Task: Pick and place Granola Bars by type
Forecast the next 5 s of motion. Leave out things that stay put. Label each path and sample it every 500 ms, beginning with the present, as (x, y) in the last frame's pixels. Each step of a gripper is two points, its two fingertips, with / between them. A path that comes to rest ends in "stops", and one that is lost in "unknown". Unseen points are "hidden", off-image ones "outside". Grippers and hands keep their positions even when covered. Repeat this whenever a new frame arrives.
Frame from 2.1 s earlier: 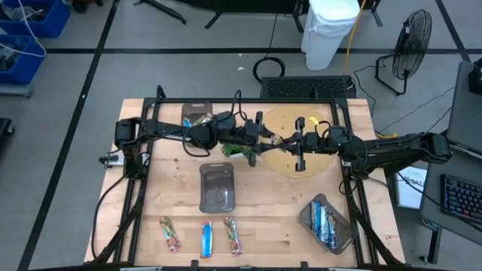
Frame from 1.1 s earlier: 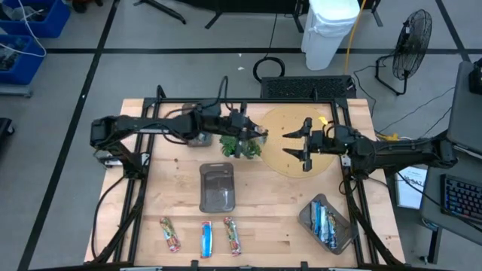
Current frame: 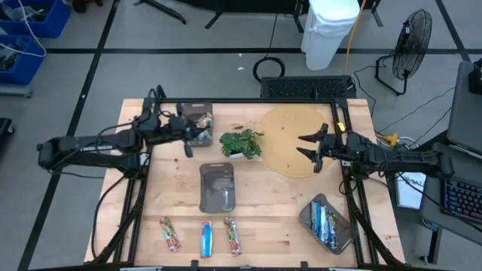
robot's left gripper: (210, 124)/(210, 125) (202, 119)/(203, 120) (196, 111)/(196, 112) (199, 111)/(199, 112) (202, 115)/(202, 116) (197, 116)/(198, 116) (198, 116)/(199, 117) (196, 113)/(202, 117) (196, 109)/(204, 115) (206, 111)/(211, 115) (205, 117)/(205, 117)

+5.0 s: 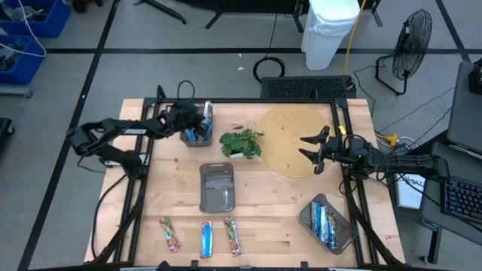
silver granola bar: (206, 116) (206, 120) (208, 127) (209, 130) stops
robot's left gripper: (205, 117)/(205, 117) (203, 126)/(203, 126) (211, 122)/(211, 122) (208, 147)/(208, 147) (196, 184)/(196, 184) (191, 220)/(191, 220) (160, 221)/(160, 221) (164, 228)/(165, 228) (158, 227)/(167, 227) (164, 231)/(172, 231) (163, 232)/(171, 232)

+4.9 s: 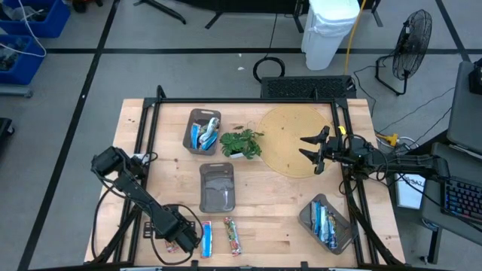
multicoloured granola bar: (169, 235) (170, 234) hidden hidden hidden hidden hidden (197, 174) (210, 172) (212, 157) (215, 165)
robot's left gripper: (163, 232)/(171, 232) (168, 231)/(171, 231) (171, 229)/(171, 229) (173, 215)/(173, 215) (167, 191)/(167, 191) (170, 182)/(170, 182) (188, 187)/(188, 187) (197, 175)/(197, 175) (213, 172)/(213, 172) (211, 157)/(211, 157) (214, 166)/(214, 166)

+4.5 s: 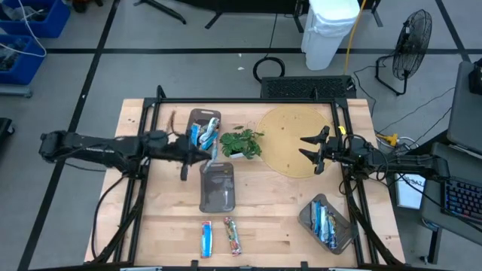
multicoloured granola bar: (212, 157) (215, 165) (217, 173) (217, 177) (217, 179) stops
robot's left gripper: (211, 157)/(211, 157) (214, 166)/(214, 166) (217, 176)/(217, 176) (217, 178)/(217, 178) (216, 178)/(216, 178) (217, 177)/(217, 178) (217, 181)/(216, 188) (208, 201)/(206, 208) (199, 236)/(202, 240) (205, 242)/(206, 249) (209, 239)/(209, 239)

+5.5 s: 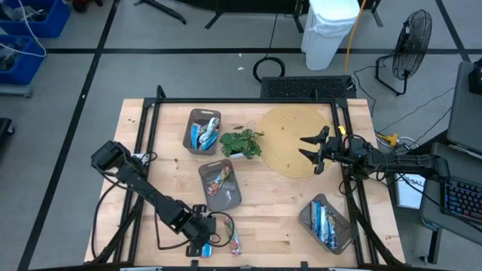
blue granola bar: (206, 239) (200, 232) hidden hidden hidden (175, 213) (175, 214) (175, 216) (175, 218) (179, 214) (184, 209)
robot's left gripper: (207, 236)/(207, 236) (194, 231)/(194, 231) (176, 224)/(176, 224) (175, 209)/(175, 209) (161, 213)/(164, 214) (161, 210)/(166, 211) (169, 205)/(172, 205) (171, 204)/(174, 205) (172, 209)/(178, 210) (179, 206)/(184, 208) (185, 202)/(185, 202)

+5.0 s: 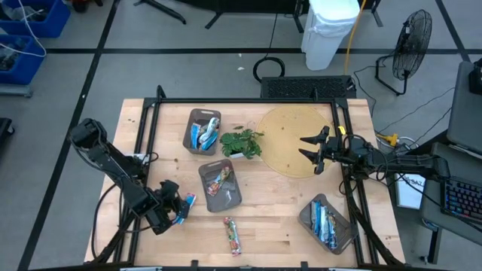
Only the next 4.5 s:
blue granola bar: (184, 209) (194, 193) (217, 184) (220, 173) (218, 171) (220, 176) (220, 179) (221, 180) (221, 180) (222, 185)
robot's left gripper: (185, 202)/(185, 202) (195, 188)/(195, 188) (217, 179)/(217, 179) (221, 166)/(221, 166) (219, 166)/(219, 166) (219, 174)/(219, 174) (220, 176)/(221, 177) (221, 177)/(222, 183) (226, 192)/(225, 200) (233, 215)/(230, 223)

